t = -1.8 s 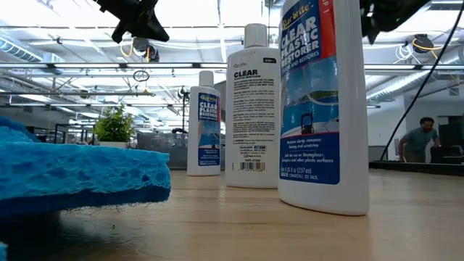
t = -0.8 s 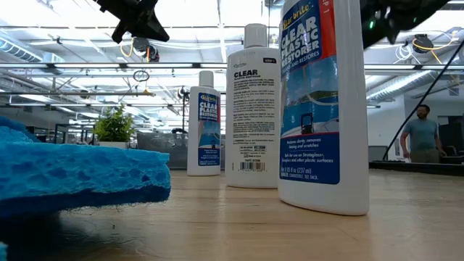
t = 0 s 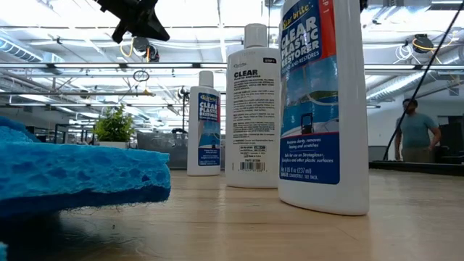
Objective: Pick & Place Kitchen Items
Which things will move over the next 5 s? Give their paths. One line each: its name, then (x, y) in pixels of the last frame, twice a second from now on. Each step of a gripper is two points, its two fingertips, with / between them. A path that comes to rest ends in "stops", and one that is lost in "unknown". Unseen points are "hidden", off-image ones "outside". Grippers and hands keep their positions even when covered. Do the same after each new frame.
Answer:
robot's right gripper: (326, 62)/(326, 62) (312, 58)/(312, 58) (278, 70)/(278, 70) (267, 86)/(267, 86) (288, 87)/(288, 87) (300, 65)/(300, 65) (271, 77)/(271, 77) (322, 132)/(322, 132) (318, 131)/(323, 130) (299, 85)/(308, 90) (312, 75)/(315, 83)

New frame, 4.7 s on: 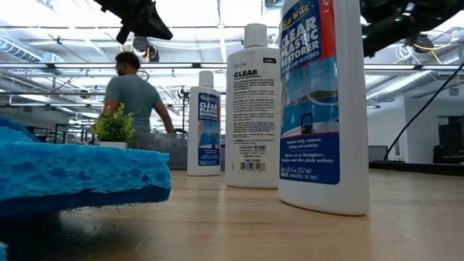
white plastic restorer bottle: (204, 128) (204, 128) (204, 128) (208, 127) (222, 128) (223, 129) (227, 129) stops
robot's left gripper: (172, 37)/(173, 35) (165, 55)/(165, 53) (163, 90)/(163, 88) (193, 137)/(200, 130) (214, 160)/(227, 160) (213, 159)/(225, 163) (220, 152)/(231, 155) (214, 153)/(227, 156) (215, 155)/(227, 158) stops
robot's right gripper: (300, 75)/(305, 82) (314, 73)/(315, 81) (311, 67)/(311, 76) (311, 67)/(311, 76) (311, 68)/(311, 76) (311, 68)/(311, 77) (311, 68)/(311, 76) (305, 74)/(306, 83) (295, 84)/(296, 91) (271, 73)/(272, 81) (233, 81)/(234, 89)

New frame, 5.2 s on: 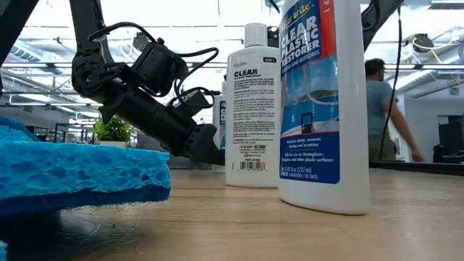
white plastic restorer bottle: (228, 130) (228, 130) (227, 121) (225, 121) (224, 121) (225, 135) (226, 138) stops
robot's right gripper: (226, 86)/(227, 94) (223, 91)/(224, 96) (222, 80)/(223, 83) (221, 51)/(222, 53) (223, 83)/(225, 84) (224, 108)/(227, 108) (223, 108)/(229, 109) (219, 94)/(229, 96) (236, 66)/(242, 71) (272, 42)/(270, 53) outside/(301, 7)

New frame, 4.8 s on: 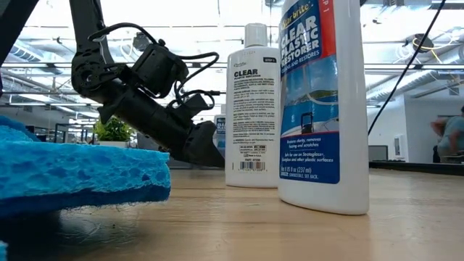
white plastic restorer bottle: (323, 88) (323, 88) (323, 88) (313, 91) (292, 97) (274, 103) (274, 103) (266, 104) stops
robot's left gripper: (215, 162)/(227, 162) (213, 167)/(227, 164) (214, 168)/(227, 165) (212, 173)/(225, 170) stops
robot's right gripper: (298, 26)/(288, 45) outside outside/(374, 49) outside/(363, 50) (345, 49)/(315, 76) (308, 76)/(299, 84) outside/(300, 2) (255, 3)/(255, 28) outside/(256, 8) (260, 10)/(261, 28) (238, 35)/(243, 51)

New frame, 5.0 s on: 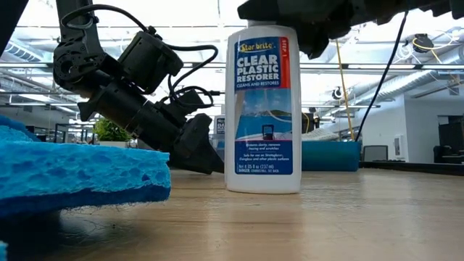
white plastic restorer bottle: (263, 104) (263, 104) (263, 104) (263, 104) (263, 104) (263, 104) (263, 104) (265, 104) (265, 104) (264, 104) (265, 60)
robot's right gripper: (238, 35)/(243, 51) (238, 35)/(243, 50) (238, 35)/(243, 50) (238, 35)/(243, 50) (238, 35)/(243, 50) (238, 35)/(243, 50) (239, 36)/(243, 49) (240, 38)/(242, 46) (240, 39)/(242, 46) (240, 38)/(242, 45) outside/(243, 4)

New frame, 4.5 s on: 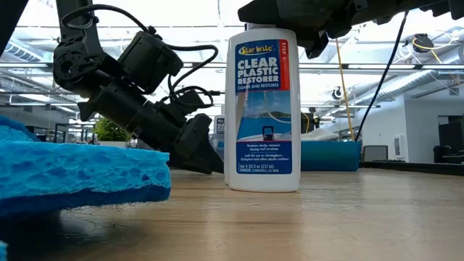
white plastic restorer bottle: (264, 104) (265, 60) (266, 17) hidden (254, 10) (239, 45) (232, 93) (235, 124) (234, 139) stops
robot's left gripper: (212, 172)/(224, 170) (211, 172)/(224, 171) (211, 172)/(224, 171) (212, 168)/(225, 164) (172, 64)/(172, 55) (127, 60)/(118, 47) (120, 58)/(108, 45) (120, 60)/(109, 47) (120, 65)/(109, 51) stops
robot's right gripper: (240, 38)/(242, 45) outside/(243, 4) outside outside outside (245, 22)/(246, 28) (226, 70)/(227, 73) (224, 101)/(226, 102) (223, 106)/(225, 106) (224, 109)/(226, 110) (224, 110)/(226, 111)

